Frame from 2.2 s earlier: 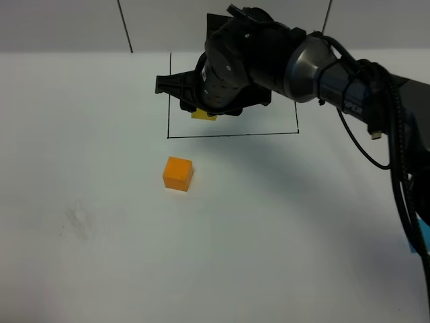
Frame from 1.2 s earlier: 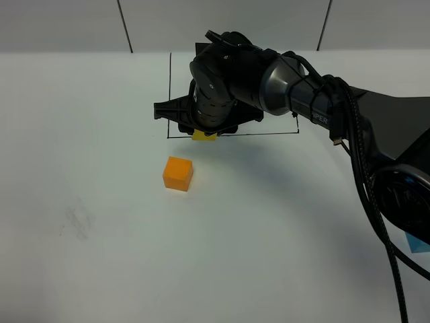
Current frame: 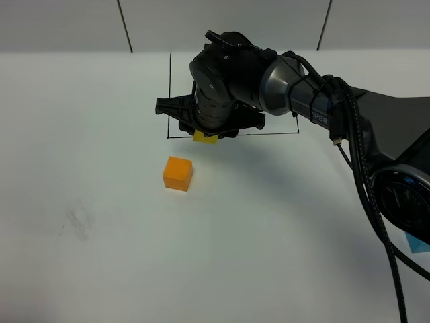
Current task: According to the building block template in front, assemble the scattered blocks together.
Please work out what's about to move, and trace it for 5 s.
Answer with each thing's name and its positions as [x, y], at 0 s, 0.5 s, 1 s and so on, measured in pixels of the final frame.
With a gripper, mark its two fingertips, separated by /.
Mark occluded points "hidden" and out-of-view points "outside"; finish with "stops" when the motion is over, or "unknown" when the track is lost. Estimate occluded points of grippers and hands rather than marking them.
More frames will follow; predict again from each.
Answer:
yellow cube: [206, 130] [206, 122] [189, 127] [186, 139] [186, 145] [182, 151] [179, 156] [178, 158] stops
orange cube: [178, 174] [178, 174] [178, 174] [178, 174] [178, 175] [179, 178] [179, 180] [179, 181] stops
black robot gripper: [190, 131]/[221, 134] [190, 122]/[221, 127] [173, 129]/[204, 133] [170, 141]/[201, 144] [170, 147]/[201, 150] [167, 154]/[198, 157] [164, 160]/[194, 163] [163, 162]/[193, 165] [162, 164]/[193, 165] [161, 167]/[193, 167] [150, 157]/[190, 152]

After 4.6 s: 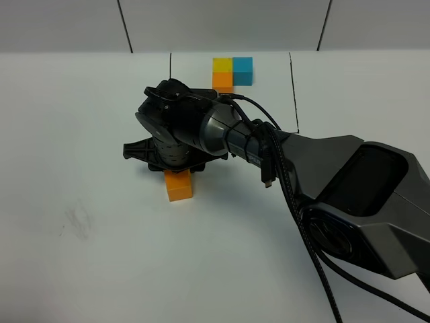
black robot gripper: [161, 167]/[193, 167] [148, 155]/[189, 150] [135, 143]/[185, 133] [121, 132]/[182, 116] [147, 92]/[200, 87] [181, 75]/[233, 72] [220, 58]/[271, 55] [262, 42]/[313, 38] [298, 32]/[349, 26] outside outside

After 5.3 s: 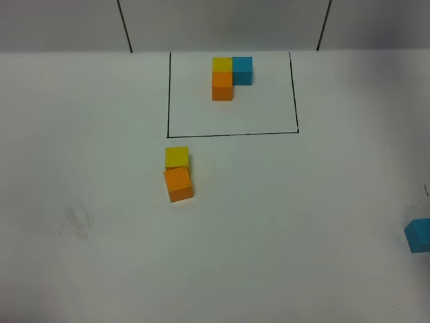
blue cube: [421, 236] [421, 236] [421, 236] [421, 236] [421, 236] [421, 236] [421, 236] [421, 236] [421, 236] [419, 229] [418, 223]
black robot gripper: outside outside [406, 78]/[429, 69] [406, 159]/[429, 150] [412, 213]/[429, 205] [416, 219]/[429, 213] [406, 226]/[429, 219] [400, 238]/[429, 231] [402, 243]/[429, 237] [404, 238]/[429, 229] [407, 233]/[429, 221]

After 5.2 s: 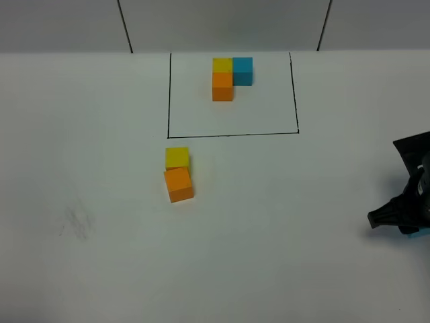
blue cube: [417, 221] hidden [365, 187] [347, 153] [293, 131] [240, 130] [217, 144] [210, 147] [204, 150] [202, 152] [200, 153]
black robot gripper: [408, 231]/[429, 218] [394, 202]/[409, 176] [364, 206]/[363, 176] [347, 171]/[345, 141] [296, 146]/[291, 118] [244, 145]/[237, 118] [222, 159]/[215, 132] [214, 162]/[207, 135] [209, 164]/[202, 138] [205, 167]/[199, 140] [204, 167]/[198, 140]

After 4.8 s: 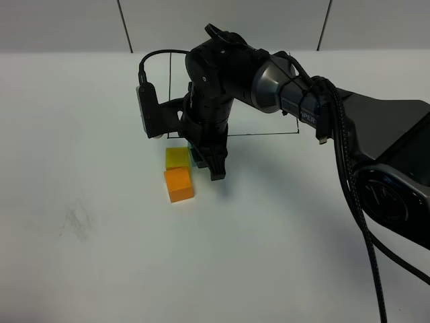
blue cube: [201, 152] [200, 154] [198, 158] [197, 160] [197, 160] [196, 159] stops
black robot gripper: [204, 166]/[198, 139] [203, 168]/[197, 141] [201, 172]/[196, 145] [200, 174]/[195, 147] [200, 173]/[194, 146] [199, 174]/[193, 147] [197, 175]/[191, 147] [197, 173]/[191, 143] [198, 166]/[192, 131] [199, 160]/[192, 119] [206, 150]/[199, 106]

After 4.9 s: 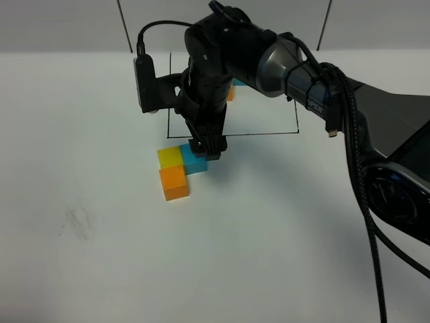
black robot gripper: [200, 155]/[193, 110] [223, 133]/[218, 93] [246, 110]/[243, 75] [333, 169]/[335, 135] [425, 234]/[429, 202] [429, 281]/[429, 249] outside outside outside outside outside

